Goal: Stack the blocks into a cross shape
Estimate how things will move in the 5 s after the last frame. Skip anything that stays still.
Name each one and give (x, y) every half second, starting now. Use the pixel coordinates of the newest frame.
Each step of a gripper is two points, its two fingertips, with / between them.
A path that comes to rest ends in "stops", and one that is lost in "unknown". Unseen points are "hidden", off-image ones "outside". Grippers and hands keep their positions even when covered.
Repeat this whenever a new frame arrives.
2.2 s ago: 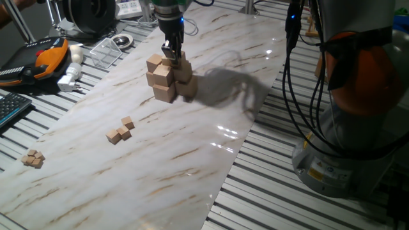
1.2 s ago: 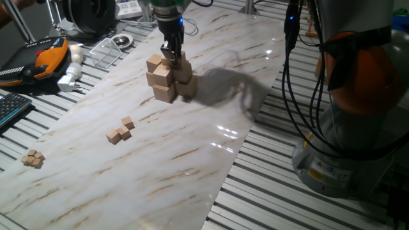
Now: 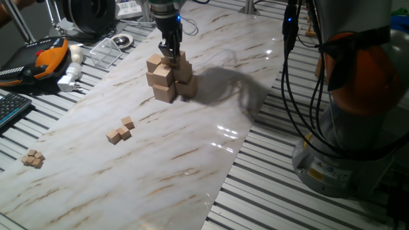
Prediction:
gripper: (173, 61)/(176, 56) (171, 63)/(177, 54) (166, 59)/(172, 51) (155, 64)/(164, 55) (147, 82)/(157, 74) (146, 85)/(157, 75) (144, 85)/(159, 74) (132, 94)/(150, 84) (116, 106)/(135, 95) (116, 113)/(134, 102) (115, 118)/(134, 108)

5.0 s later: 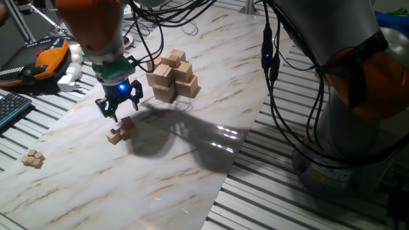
small wooden cube: (128, 123) (128, 123) (128, 123) (128, 123) (129, 121) (129, 110) (134, 92) (138, 77) (140, 69) (140, 67) (139, 59)
gripper: (115, 118)/(134, 108) (116, 121)/(134, 111) (117, 123)/(134, 114) (120, 126)/(134, 119) (122, 124)/(131, 119) (122, 117)/(129, 112) (129, 96)/(135, 91) (136, 76)/(141, 71) (137, 71)/(142, 66) (136, 72)/(142, 67) (135, 64)/(140, 59)

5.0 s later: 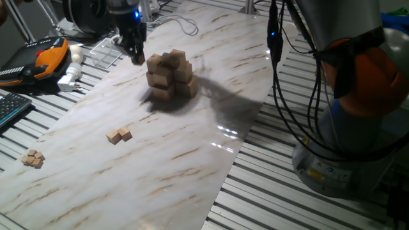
small wooden cube: (139, 59) (143, 46) (150, 45) (151, 50) (152, 52) (153, 53) (154, 55) (156, 56) stops
gripper: (135, 64)/(140, 59) (139, 49)/(143, 44) (148, 47)/(151, 42) (149, 52)/(152, 47) (149, 55)/(152, 50) (150, 56)/(154, 51) (152, 57)/(156, 52) (153, 58)/(157, 53) stops

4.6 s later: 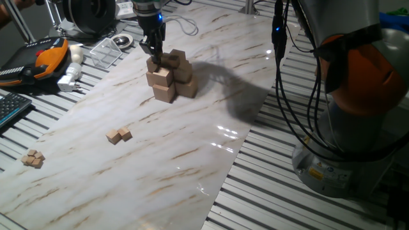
gripper: (155, 60)/(159, 55) (155, 60)/(159, 55) (154, 60)/(159, 54) (150, 56)/(156, 48) (139, 52)/(148, 44) (135, 66)/(145, 59) (129, 74)/(141, 67) (129, 76)/(140, 68) (129, 76)/(140, 68) (126, 83)/(137, 75) (120, 103)/(132, 95)

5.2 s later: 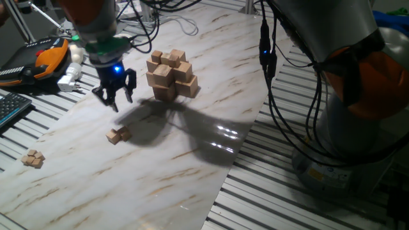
gripper: (116, 108)/(129, 100) (114, 110)/(127, 102) (112, 112)/(128, 99) (114, 119)/(127, 109) (111, 129)/(128, 116) (112, 135)/(129, 122) (113, 138)/(130, 125) (113, 139)/(130, 126) (116, 138)/(132, 125) (121, 136)/(129, 129) (120, 132)/(127, 127)

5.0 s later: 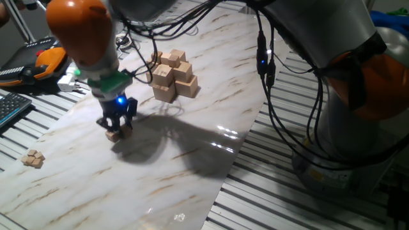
small wooden cube: (125, 131) (125, 108) (131, 90) (130, 90) (129, 91) (128, 91) (133, 79) (138, 67) (144, 51) (149, 45) (150, 44)
gripper: (120, 132)/(127, 127) (120, 111)/(128, 107) (126, 92)/(134, 89) (125, 91)/(134, 89) (124, 92)/(133, 90) (124, 91)/(133, 90) (126, 89)/(134, 89) (134, 68)/(142, 68) (139, 51)/(148, 51) (146, 45)/(154, 44) (146, 44)/(154, 44)

